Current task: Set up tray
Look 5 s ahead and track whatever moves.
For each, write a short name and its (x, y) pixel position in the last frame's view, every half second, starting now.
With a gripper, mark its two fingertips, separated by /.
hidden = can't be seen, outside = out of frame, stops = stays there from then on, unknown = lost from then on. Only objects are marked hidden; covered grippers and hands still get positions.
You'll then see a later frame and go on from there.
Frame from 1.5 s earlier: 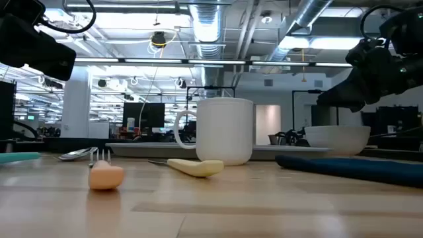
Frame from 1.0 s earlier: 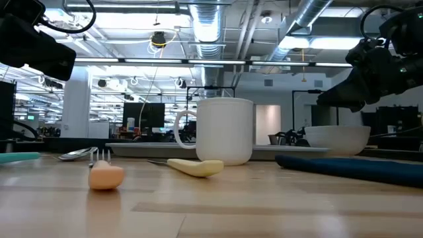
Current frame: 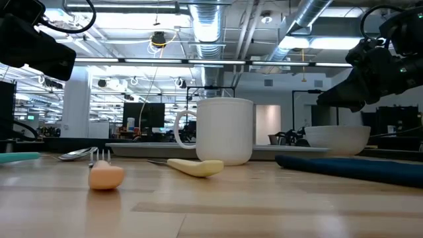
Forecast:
robot's left gripper: (67, 55)/(66, 54) (67, 55)/(66, 54) (67, 55)/(66, 54) (72, 57)/(71, 56) (72, 57)/(71, 56) (72, 57)/(71, 56) (88, 55)/(87, 55) (97, 67)/(96, 67) (85, 39)/(84, 38) (93, 14)/(92, 13) (150, 20)/(149, 20)
robot's right gripper: (317, 100)/(316, 103) (317, 100)/(316, 103) (317, 100)/(316, 103) (317, 100)/(316, 103) (317, 100)/(316, 103) (317, 100)/(316, 103) (317, 100)/(316, 103) (317, 100)/(316, 103) (312, 46)/(310, 54) (311, 17)/(306, 26) (304, 46)/(299, 53)

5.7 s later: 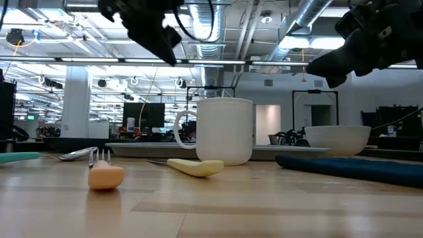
robot's left gripper: (175, 65)/(174, 65) (191, 74)/(189, 73) (202, 59)/(197, 56) (204, 49)/(198, 45) (202, 20)/(192, 11) outside (221, 42)/(215, 39) (221, 71)/(221, 69) (220, 92)/(220, 90) (216, 101)/(216, 99) (214, 102)/(214, 100)

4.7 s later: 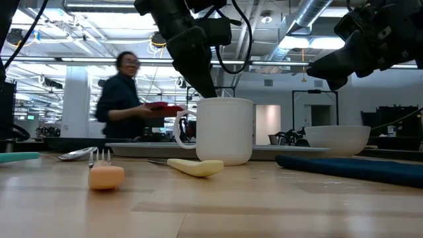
white mug: (221, 132) (218, 130) (209, 130) (204, 129) (204, 126) (186, 106) (142, 73) (144, 78) (154, 94) (157, 111) (161, 129)
robot's left gripper: (216, 101)/(215, 100) (214, 105)/(214, 104) (214, 124)/(213, 124) (214, 120)/(214, 120) (215, 115)/(215, 115) (202, 90)/(202, 90) (153, 67)/(153, 67) (159, 49)/(159, 49) (176, 85)/(176, 85) (175, 107)/(175, 107) (174, 120)/(174, 120)
robot's right gripper: (312, 67)/(307, 73) (312, 67)/(307, 73) (311, 70)/(306, 75) (310, 71)/(305, 77) (310, 71)/(305, 77) (310, 71)/(305, 77) (310, 71)/(305, 77) (304, 71)/(301, 76) (300, 67)/(298, 71) stops

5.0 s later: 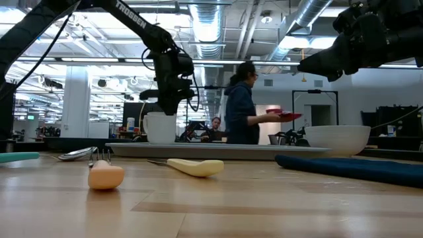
robot's left gripper: (174, 120)/(174, 120) (176, 125)/(176, 125) (176, 126)/(175, 126) (176, 125)/(173, 125) (171, 124)/(167, 124) (167, 116)/(162, 117) (153, 80)/(151, 81) (111, 76)/(110, 75) (100, 114)/(97, 114) (98, 122)/(97, 123) (98, 123)/(97, 124)

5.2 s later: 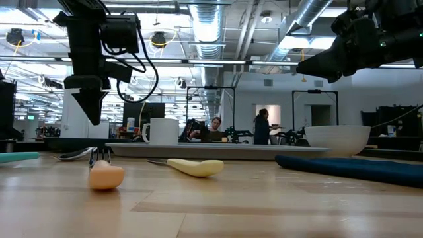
dark teal plate: (84, 145) (84, 145) (84, 145) (84, 145) (84, 145) (84, 145) (84, 145) (80, 143) (73, 139) (75, 118) (114, 92)
robot's left gripper: (98, 123)/(97, 124) (91, 124)/(88, 123) (98, 118)/(96, 120) (94, 122)/(91, 125) (102, 118)/(94, 120) (91, 123)/(92, 126) (84, 136)/(81, 143) (68, 147)/(65, 153) (60, 146)/(60, 147) (64, 117)/(64, 117) (103, 89)/(103, 89)

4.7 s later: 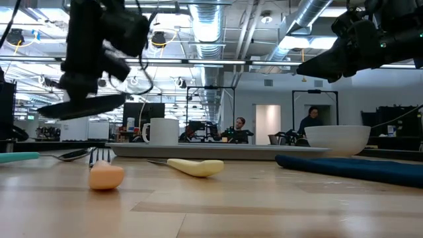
dark teal plate: (81, 107) (135, 83) (184, 103) (205, 127) (197, 141) (192, 145) stops
robot's left gripper: (76, 107)/(76, 107) (124, 81)/(124, 81) (176, 95)/(176, 95) (176, 132)/(176, 132) (166, 143)/(166, 143) (161, 148)/(160, 148) (159, 149)/(155, 151) (163, 146)/(154, 150) (162, 135)/(152, 139) (163, 73)/(154, 66) (158, 17)/(154, 7)
robot's right gripper: (298, 69)/(296, 72) (298, 69)/(296, 72) (297, 65)/(295, 68) (297, 66)/(295, 68) (297, 66)/(295, 68) (297, 66)/(295, 69) (297, 66)/(295, 69) (297, 66)/(295, 69) (297, 66)/(295, 69) (295, 55)/(293, 57) (295, 66)/(295, 68)

